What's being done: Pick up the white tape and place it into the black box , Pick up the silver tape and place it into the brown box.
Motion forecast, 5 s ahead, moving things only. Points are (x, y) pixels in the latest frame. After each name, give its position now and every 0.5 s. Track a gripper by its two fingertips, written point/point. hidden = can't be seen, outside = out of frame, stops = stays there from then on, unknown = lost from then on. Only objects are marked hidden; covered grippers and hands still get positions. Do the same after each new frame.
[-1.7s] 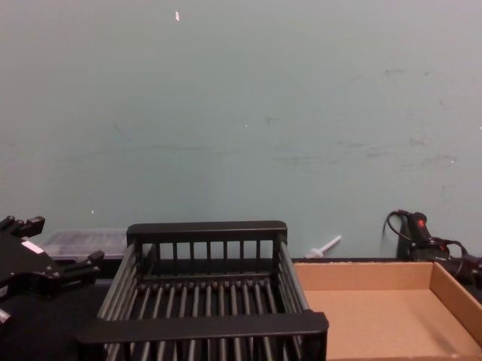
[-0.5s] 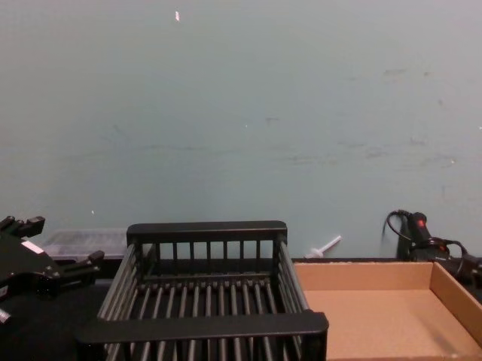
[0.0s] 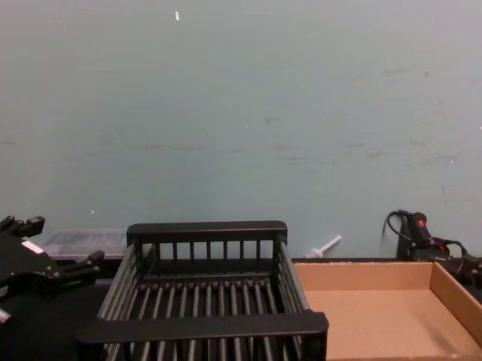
robot's right gripper: (468, 254)/outside (466, 255)/outside (465, 263)/outside (462, 292)/outside outside outside outside outside outside outside outside

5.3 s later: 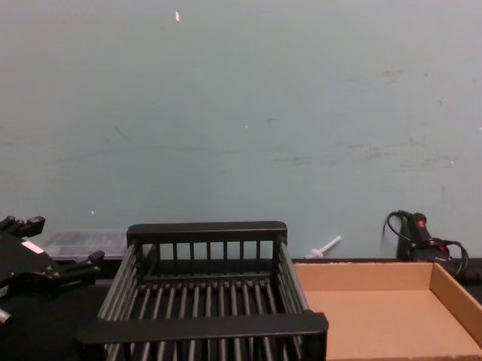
white tape roll: hidden hidden hidden hidden (452, 359) (444, 320) (432, 253) (355, 221) (279, 208) (240, 238) (230, 248)
robot's right gripper: outside outside outside outside outside outside (455, 221)/(461, 218) (376, 188)/(381, 185) (300, 175)/(305, 172) (255, 204)/(260, 201) (250, 215)/(254, 212)

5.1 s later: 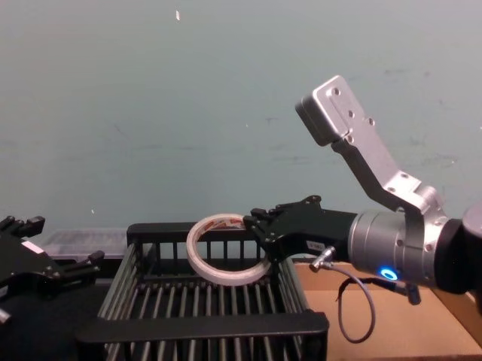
white tape roll: (229, 250) (233, 274) (237, 299) (239, 308) stops
robot's right gripper: (250, 215)/(254, 212) (243, 219)/(258, 208) (232, 226)/(267, 200) (229, 228)/(272, 197) (259, 209)/(303, 181) (316, 230)/(361, 203) (347, 305)/(393, 273) outside/(394, 351) outside outside outside

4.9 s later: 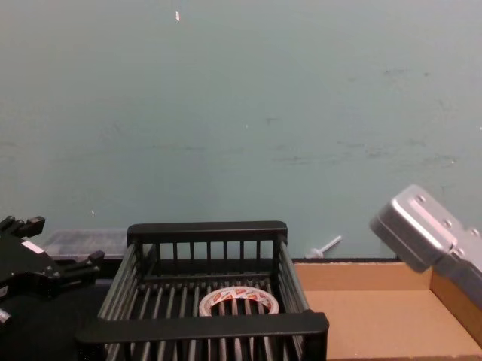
silver tape roll: hidden hidden hidden hidden hidden hidden (336, 350) (380, 266) (389, 224) (379, 231) (374, 261)
robot's right gripper: outside outside outside outside outside outside (332, 344)/(339, 335) (389, 234)/(397, 229) (404, 190)/(413, 186) (381, 215)/(390, 213) (375, 241)/(383, 239)

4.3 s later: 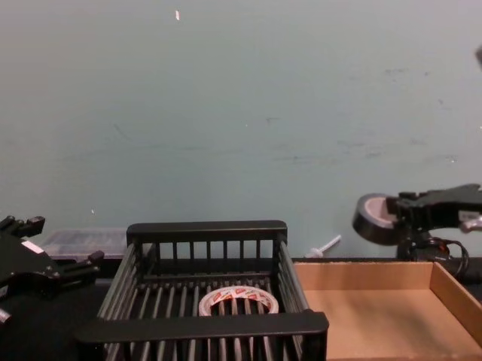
silver tape roll: (380, 220) (376, 249) (372, 278) (368, 302) stops
robot's right gripper: (392, 199)/(400, 197) (375, 237)/(383, 234) (374, 241)/(383, 238) (362, 243)/(391, 234) (353, 245)/(400, 232) (354, 243)/(401, 230) (372, 217)/(423, 202) (395, 225)/(452, 206) (397, 249)/(454, 231) stops

